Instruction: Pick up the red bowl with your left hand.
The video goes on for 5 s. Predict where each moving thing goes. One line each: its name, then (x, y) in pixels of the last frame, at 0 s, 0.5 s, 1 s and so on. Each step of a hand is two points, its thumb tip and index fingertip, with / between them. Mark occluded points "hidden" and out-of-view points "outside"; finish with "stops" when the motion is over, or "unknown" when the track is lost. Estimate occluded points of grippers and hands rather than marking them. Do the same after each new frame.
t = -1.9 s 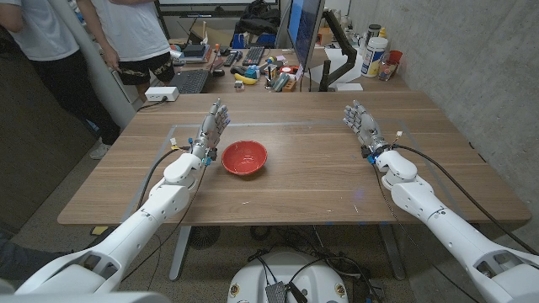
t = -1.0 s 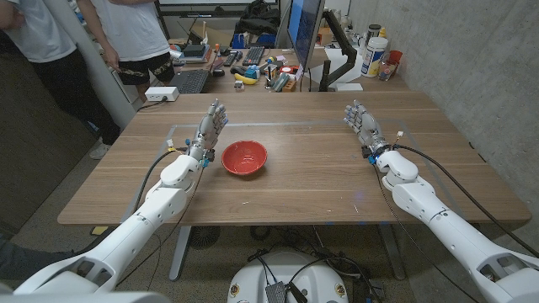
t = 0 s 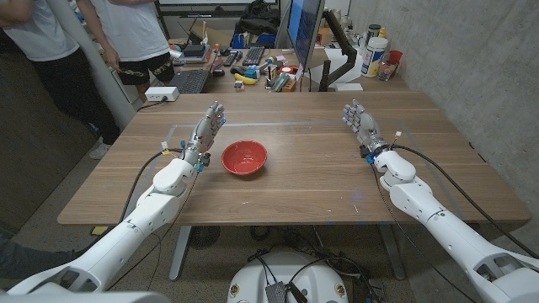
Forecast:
left hand: (221, 107)/(216, 102) (222, 110)/(219, 104) (222, 113)/(221, 106) (223, 116)/(223, 108) (225, 118)/(225, 109) (225, 120)/(226, 109) (226, 120)/(225, 110) (226, 121)/(224, 111) (227, 123)/(224, 112) (229, 124)/(225, 112) (232, 125)/(227, 112)

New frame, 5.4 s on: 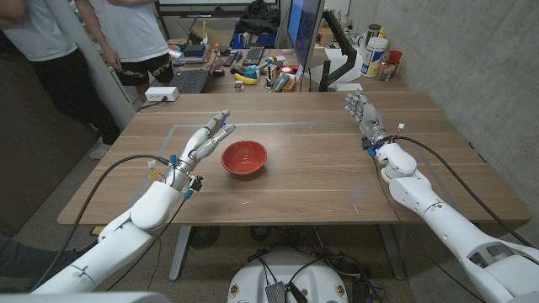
left hand: (234, 126)/(229, 111) (236, 129)/(229, 112) (238, 133)/(229, 113) (239, 135)/(230, 113) (241, 136)/(232, 113) (241, 139)/(232, 113) (241, 142)/(232, 114) (241, 145)/(232, 116) (242, 147)/(234, 118) (242, 149)/(235, 122) (242, 152)/(235, 125)

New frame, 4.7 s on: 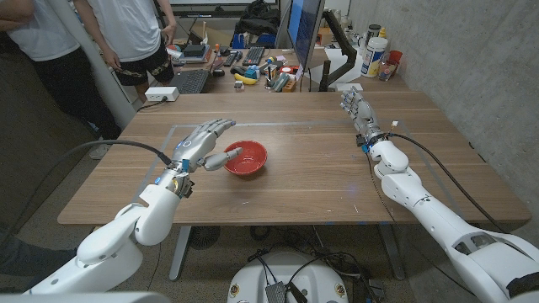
left hand: (242, 150)/(235, 123) (242, 153)/(236, 126) (242, 157)/(237, 130) (241, 160)/(237, 133) (239, 163)/(235, 137) (239, 167)/(236, 141) (240, 172)/(237, 146) (241, 174)/(237, 148) (242, 176)/(238, 151) (243, 178)/(240, 153) (244, 180)/(242, 155)

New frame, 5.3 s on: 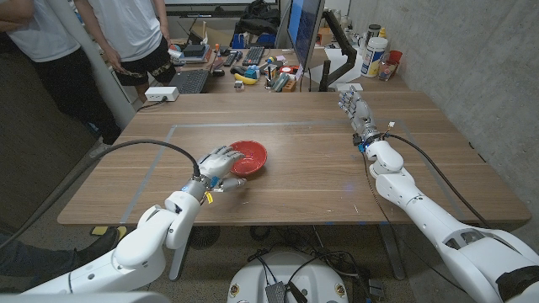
left hand: (245, 181)/(243, 156) (247, 184)/(246, 158) (247, 185)/(247, 160) (248, 185)/(248, 161) (249, 185)/(249, 161) (250, 185)/(249, 163) (248, 184)/(248, 166) stops

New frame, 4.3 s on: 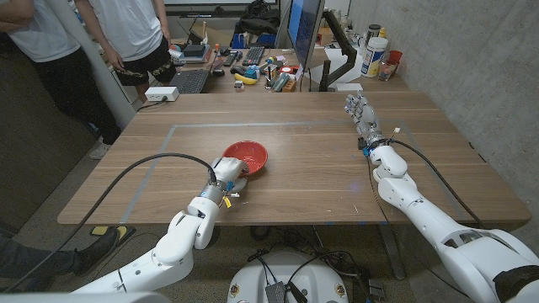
red bowl: (245, 158) (247, 158) (248, 158) (249, 157) (247, 157) (244, 156) (243, 154) (242, 150) (243, 146) (243, 141) (243, 137)
left hand: (246, 178)/(247, 169) (246, 177)/(247, 169) (246, 177)/(248, 168) (245, 176)/(247, 167) (243, 175)/(245, 167) (242, 173)/(243, 165) (240, 170)/(241, 162) (239, 167)/(241, 158) (240, 164)/(241, 154) (240, 160)/(242, 151) (240, 156)/(241, 146)

